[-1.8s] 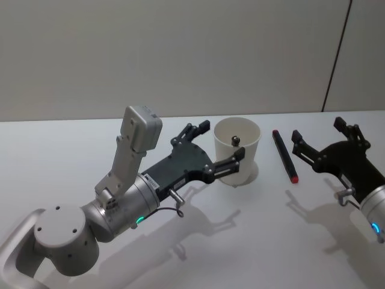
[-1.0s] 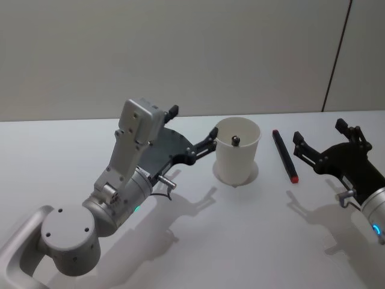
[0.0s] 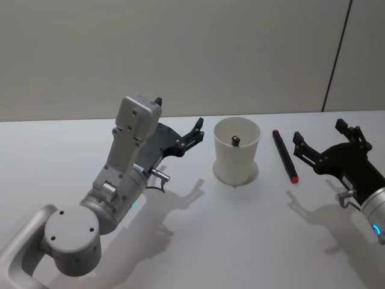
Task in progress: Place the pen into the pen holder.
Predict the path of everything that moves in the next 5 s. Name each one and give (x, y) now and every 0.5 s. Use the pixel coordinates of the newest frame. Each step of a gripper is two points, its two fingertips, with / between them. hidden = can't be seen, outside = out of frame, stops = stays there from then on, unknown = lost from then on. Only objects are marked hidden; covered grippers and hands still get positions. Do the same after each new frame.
robot's right gripper: (296, 135)/(337, 122) (303, 136)/(344, 123) (309, 137)/(351, 125) (310, 135)/(352, 124) (306, 135)/(347, 126) (295, 136)/(334, 129) (288, 135)/(327, 129) (282, 134)/(320, 127) (278, 137)/(315, 131) (274, 141)/(310, 135) (272, 148)/(308, 143)

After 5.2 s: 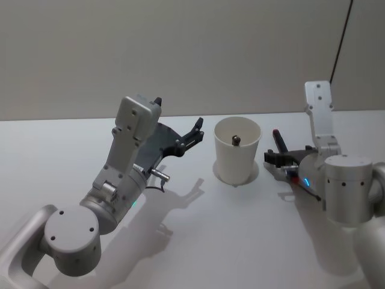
robot's right gripper: (271, 152)/(307, 147) (269, 155)/(304, 150) (267, 155)/(302, 150) (268, 153)/(303, 148) (268, 149)/(303, 144) (268, 147)/(304, 142) (268, 149)/(304, 144) (268, 152)/(303, 146) (267, 152)/(303, 147) (268, 153)/(303, 148) (272, 153)/(298, 149)

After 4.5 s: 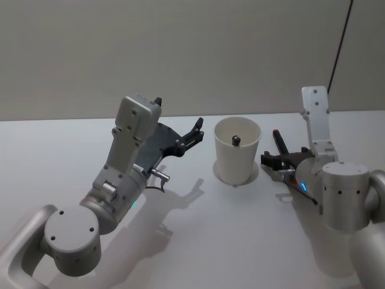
black marker with red ends: (285, 157) (286, 157) (286, 157) (286, 154) (285, 140) (289, 109) (295, 74) (281, 64) (261, 69) (247, 72) (239, 74)
robot's right gripper: (268, 153)/(303, 148) (272, 153)/(298, 149) (282, 153)/(290, 151) (282, 152)/(289, 151) (281, 139)/(287, 137) (287, 112)/(294, 111) (294, 80)/(302, 78) (281, 73)/(289, 71) (261, 81)/(268, 78) (247, 83)/(255, 80) (239, 85)/(246, 81)

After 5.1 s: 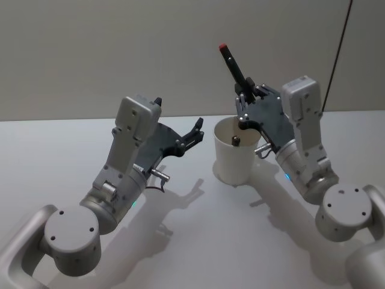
black marker with red ends: (238, 74) (234, 95) (230, 117) (227, 134) stops
robot's right gripper: (238, 85)/(245, 81) (233, 87)/(241, 83) (228, 90)/(240, 83) (219, 95)/(248, 78) (222, 92)/(260, 73) (261, 70)/(303, 57) (284, 70)/(326, 61) (294, 100)/(335, 89) (296, 131)/(337, 117) (296, 135)/(337, 122) (297, 135)/(337, 122)

